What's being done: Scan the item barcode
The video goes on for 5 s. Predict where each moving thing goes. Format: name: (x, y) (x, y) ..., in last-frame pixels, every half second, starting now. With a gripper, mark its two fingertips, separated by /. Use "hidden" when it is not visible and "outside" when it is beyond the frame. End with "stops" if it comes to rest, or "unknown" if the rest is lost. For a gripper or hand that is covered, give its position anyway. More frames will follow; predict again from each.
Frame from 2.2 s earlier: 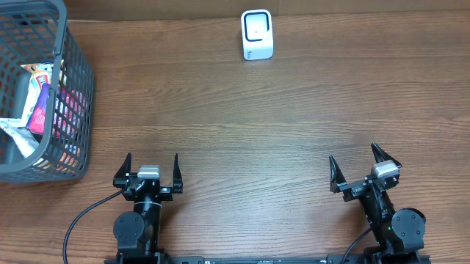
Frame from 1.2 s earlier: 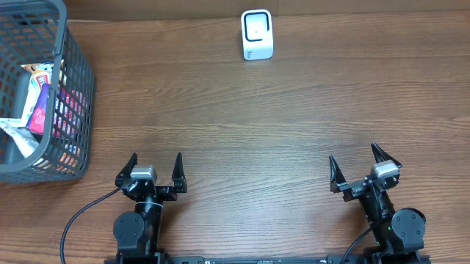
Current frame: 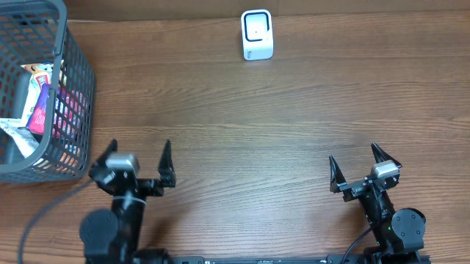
pink and purple packet: (57, 111) (57, 111) (57, 111) (57, 111) (57, 111) (57, 113) (54, 111) (34, 86) (31, 45) (121, 29) (180, 62)
robot's left gripper: (117, 139)/(163, 140) (110, 92)/(160, 96) outside/(46, 46) outside (13, 128)/(32, 99) (33, 134)/(48, 113) (44, 122)/(44, 122) (9, 97)/(9, 96) outside (93, 28)/(93, 28) (185, 39)/(185, 39)

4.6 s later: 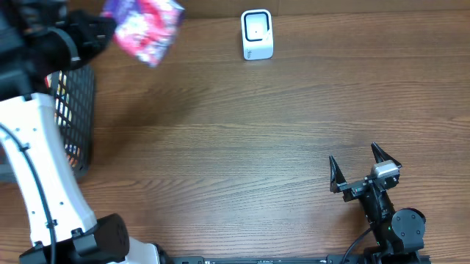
pink and purple packet: (143, 26) (189, 72) (234, 117) (231, 119) stops
pale yellow snack bag: (46, 95) (46, 95) (46, 95) (46, 95) (46, 95) (46, 95) (46, 95) (46, 95) (46, 95) (47, 94) (39, 79)
robot's left gripper: (118, 26)/(118, 25) (199, 49)/(199, 49) (217, 106)/(217, 106) (198, 110)/(231, 110) (119, 34)/(165, 25) outside (5, 111)/(39, 89) (37, 114)/(68, 98) (54, 98)/(60, 95) (53, 104)/(60, 101) (50, 96)/(50, 96)

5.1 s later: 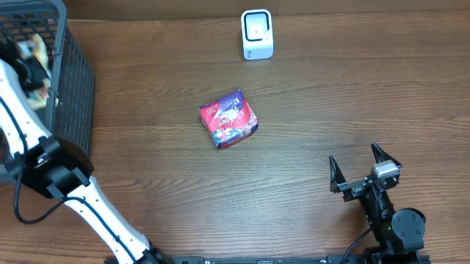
pale yellow snack bag: (34, 71) (40, 31) (169, 33) (181, 89) (185, 127) stops
white tube with gold cap: hidden (26, 142) (26, 142) (26, 142) (26, 142) (26, 142) (26, 142) (26, 142) (26, 142) (26, 142) (15, 122)
robot's left gripper: (39, 84)/(39, 84) (43, 29)/(43, 29) (173, 34)/(173, 34) (181, 100)/(181, 100) (176, 136)/(203, 136) (43, 49)/(92, 28) outside outside/(19, 125) (18, 162)/(41, 144) (30, 152)/(30, 151) (12, 118)/(12, 118)

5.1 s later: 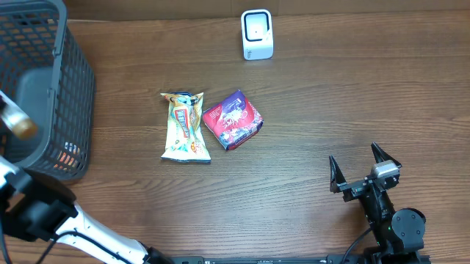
white tube with gold cap: (10, 113) (110, 34) (241, 92) (267, 117) (278, 126) stops
small orange pack: (68, 157) hidden (68, 157) (68, 157) (68, 157) (68, 157) (68, 157) (68, 157) (68, 157) (67, 157) (63, 135)
robot's left gripper: outside (113, 40)/(113, 39) (243, 93)/(243, 93) (277, 123)/(281, 124) (241, 88)/(278, 99) (11, 94)/(44, 58) (13, 137)/(32, 98) (40, 152)/(53, 119) (56, 161)/(68, 130) (64, 167)/(75, 137) (68, 154)/(69, 153)

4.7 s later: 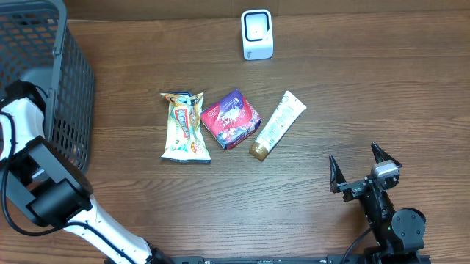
small orange pack: (67, 157) (60, 121) (53, 84) (114, 81) (220, 101) (287, 120) (295, 136) (303, 153) stops
robot's left gripper: (66, 160)/(72, 146) (58, 144)/(58, 144) (13, 80)/(13, 80) (152, 43)/(153, 43) (263, 82)/(264, 82) (298, 116)/(298, 116) (297, 135)/(313, 139) (300, 119)/(336, 129) (282, 116)/(310, 131) (205, 44)/(248, 51) (181, 42)/(227, 48)
robot's right gripper: (331, 157)/(370, 144) (331, 157)/(370, 144) (331, 157)/(370, 144) (331, 157)/(370, 145) (334, 155)/(374, 143) (358, 175)/(407, 162) (348, 182)/(395, 163) (350, 182)/(395, 166) (328, 206)/(362, 174) (346, 177)/(370, 170) (324, 130)/(325, 130)

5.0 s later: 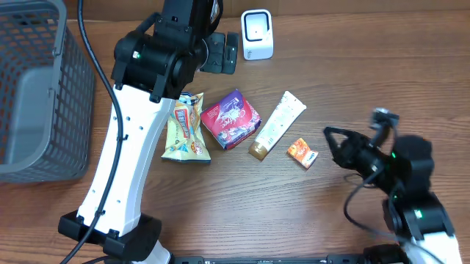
robot's left gripper: (181, 42)/(227, 48) (175, 43)/(222, 49) (174, 43)/(220, 49) (173, 43)/(220, 49) (173, 44)/(220, 50) (173, 44)/(220, 51) (173, 45)/(220, 51) (173, 45)/(220, 51) (172, 45)/(219, 51) (162, 39)/(210, 44) (154, 30)/(202, 34)
robot's right gripper: (324, 130)/(325, 130) (292, 143)/(292, 143) (301, 146)/(301, 146) (299, 149)/(299, 149) (301, 150)/(301, 150) (300, 147)/(300, 147) (303, 147)/(303, 147) (297, 143)/(307, 145) (297, 130)/(313, 137) (305, 120)/(323, 134) (316, 129)/(337, 157)

